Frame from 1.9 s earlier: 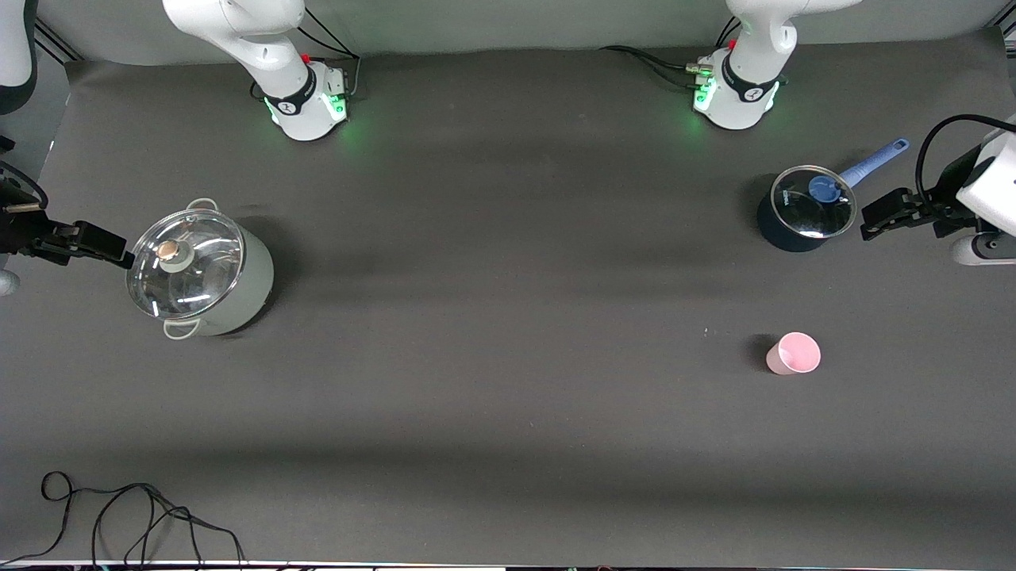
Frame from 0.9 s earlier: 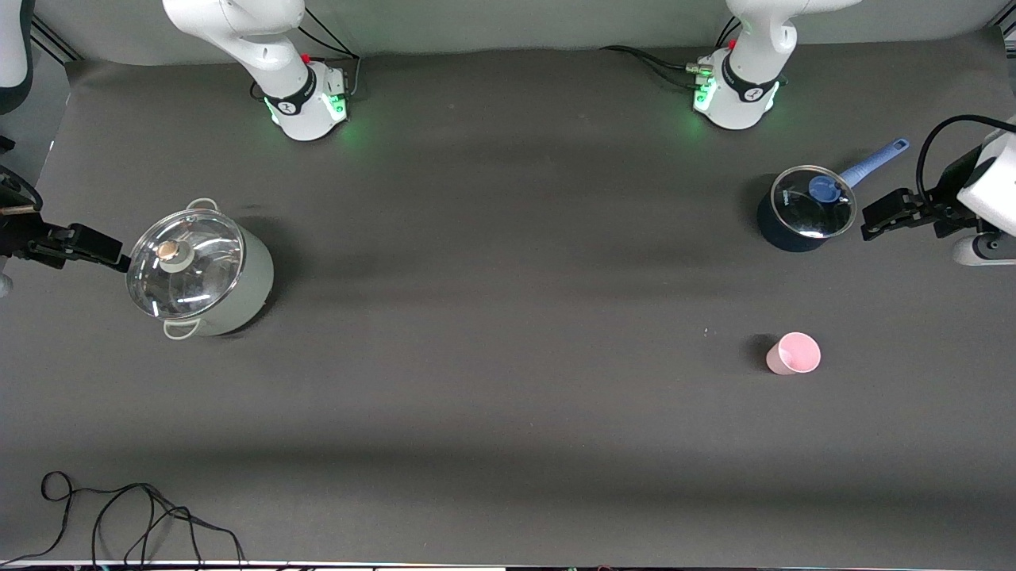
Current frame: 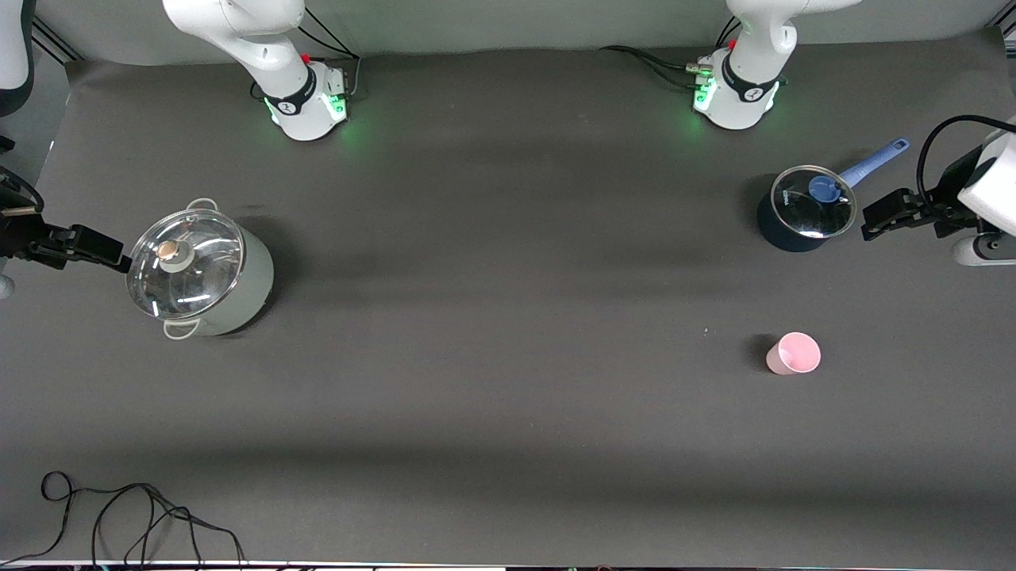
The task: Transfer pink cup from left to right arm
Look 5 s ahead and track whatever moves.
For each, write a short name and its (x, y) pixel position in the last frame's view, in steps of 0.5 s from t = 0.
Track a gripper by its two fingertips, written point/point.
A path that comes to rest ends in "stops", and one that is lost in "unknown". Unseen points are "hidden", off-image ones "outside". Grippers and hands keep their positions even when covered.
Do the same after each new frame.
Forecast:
robot's left gripper: (866, 235)/(933, 232) (866, 235)/(933, 232) (866, 235)/(933, 232) (878, 235)/(943, 251) (926, 206)/(979, 255) (976, 224)/(1001, 283) (926, 271)/(938, 322) (879, 291)/(890, 337) (848, 316)/(862, 359) (827, 330)/(842, 372) (799, 337)/(813, 379)

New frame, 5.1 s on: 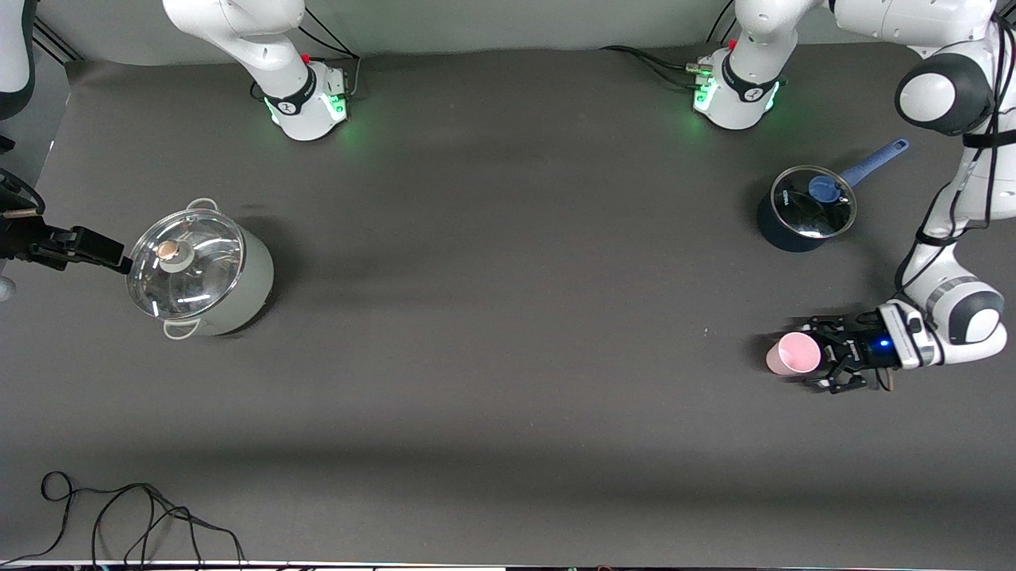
pink cup: (794, 354) (794, 355) (794, 360) (795, 367) (782, 400) (731, 449) (668, 480) (554, 460) (459, 392) (406, 343) (390, 330)
robot's left gripper: (792, 338)/(806, 380) (782, 344)/(795, 386) (777, 350)/(788, 381) (778, 354)/(789, 385) (771, 380)/(782, 415) (708, 435)/(722, 474) (644, 464)/(664, 507) (528, 447)/(555, 487) (439, 379)/(470, 412) (392, 338)/(421, 370) (376, 327)/(406, 355)
robot's right gripper: (68, 264)/(127, 268) (68, 264)/(127, 268) (67, 264)/(126, 268) (67, 264)/(126, 268) (64, 265)/(123, 269) (66, 266)/(126, 269) (62, 266)/(123, 269) (95, 275)/(155, 274) (127, 283)/(187, 281) (211, 292)/(273, 292) (228, 289)/(287, 287)

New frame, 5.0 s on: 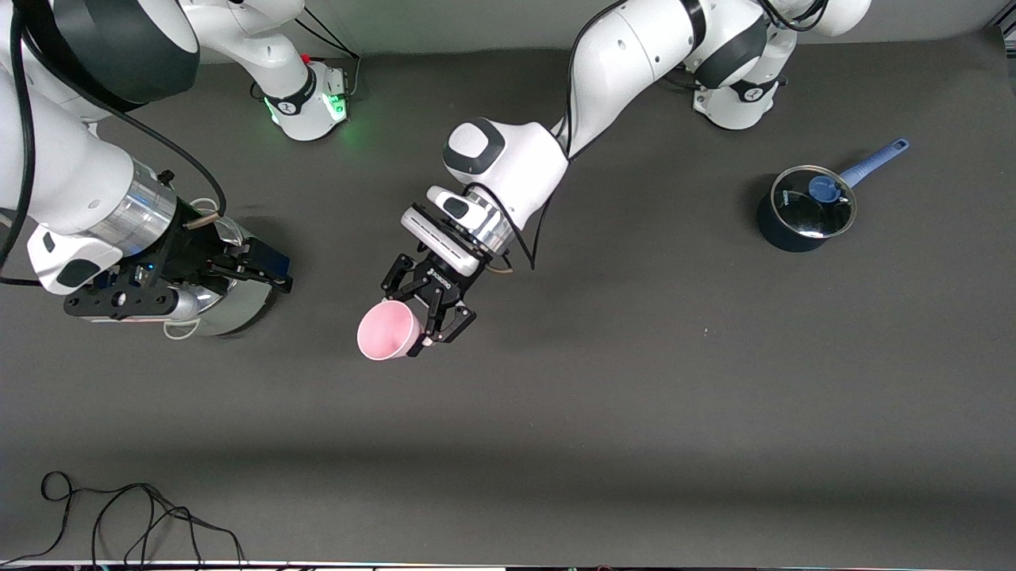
pink cup: (391, 330) (389, 330) (389, 330) (389, 330) (389, 330) (390, 330) (391, 330) (392, 332) (393, 333) (394, 335) (371, 352)
robot's right gripper: (228, 288)/(287, 287) (220, 291)/(279, 290) (220, 292)/(279, 292) (233, 291)/(292, 290) (293, 311)/(350, 313) (322, 323)/(376, 327) (341, 328)/(374, 330) (362, 336)/(368, 337) stops

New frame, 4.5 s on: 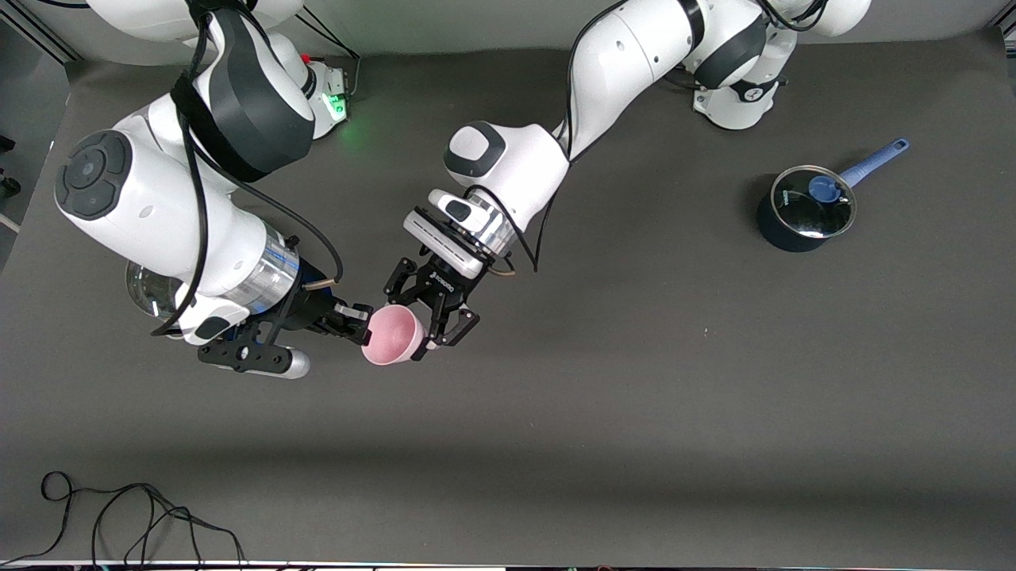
pink cup: (394, 335) (371, 353) (348, 371) (312, 379) (242, 374) (195, 373) (192, 384) (232, 389) (244, 396) stops
robot's left gripper: (379, 331)/(409, 359) (376, 322)/(418, 360) (373, 319)/(415, 358) (387, 338)/(432, 381) (433, 369)/(476, 425) (553, 378)/(589, 448) (579, 375)/(614, 445) (608, 373)/(643, 444) (741, 347)/(774, 417) (850, 298)/(884, 353) (865, 298)/(912, 322)
robot's right gripper: (364, 339)/(366, 339) (368, 340)/(370, 341) (341, 363)/(343, 363) (281, 374)/(283, 375) (206, 374)/(208, 375) (148, 365)/(150, 365) (160, 385)/(162, 385) (204, 389)/(205, 389) (218, 397)/(220, 397) (217, 401)/(218, 401) (204, 402)/(231, 401)

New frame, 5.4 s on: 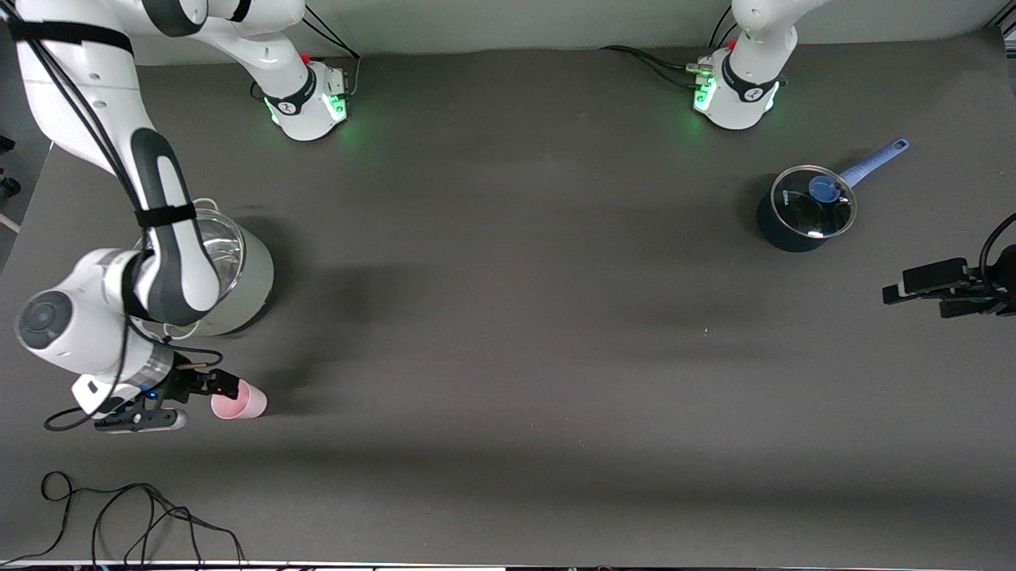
robot's left gripper: (886, 298)/(939, 310) (910, 296)/(968, 305) (899, 296)/(957, 306) (866, 294)/(920, 299) (801, 286)/(859, 289) (772, 294)/(823, 289) (747, 276)/(761, 253) (752, 276)/(775, 253) (887, 294)/(938, 293) (921, 283)/(987, 283) (912, 264)/(979, 266)
robot's right gripper: (186, 396)/(232, 393) (133, 355)/(184, 350) (74, 301)/(131, 294) (61, 282)/(119, 274) (46, 284)/(106, 281) (42, 279)/(107, 277) (36, 275)/(100, 273) (39, 263)/(102, 261) (43, 256)/(104, 256) (54, 244)/(114, 244) (54, 244)/(113, 245)

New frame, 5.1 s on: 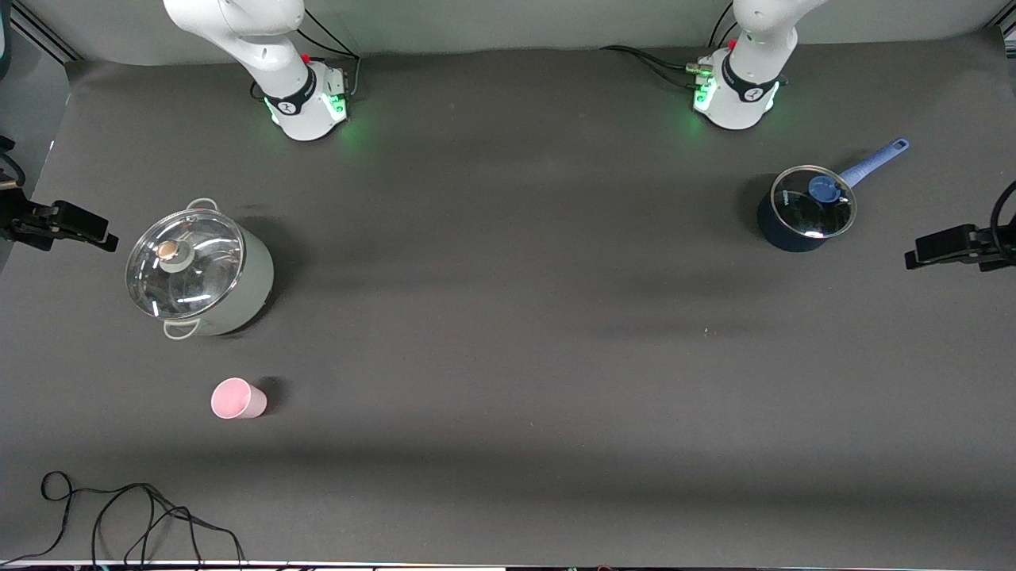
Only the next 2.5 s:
robot's left gripper: (909, 262)/(977, 265) (907, 275)/(981, 278) (879, 268)/(953, 277) (892, 267)/(967, 279) (866, 247)/(931, 243) (868, 236)/(934, 237)

